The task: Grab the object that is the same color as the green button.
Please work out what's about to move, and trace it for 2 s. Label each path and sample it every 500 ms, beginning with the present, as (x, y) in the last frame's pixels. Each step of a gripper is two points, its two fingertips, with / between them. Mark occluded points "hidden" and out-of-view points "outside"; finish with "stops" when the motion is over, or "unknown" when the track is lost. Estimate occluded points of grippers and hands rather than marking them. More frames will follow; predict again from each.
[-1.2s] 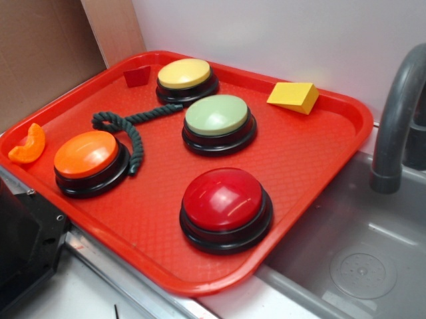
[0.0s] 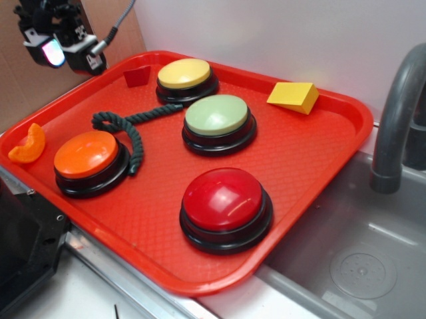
dark green rope: (130, 128) (130, 128) (131, 128) (116, 108) (100, 88)
robot's right gripper: (64, 63)/(98, 68) (92, 105)/(119, 117) (108, 126)/(132, 138) (109, 131)/(121, 137) (74, 45)/(86, 45)

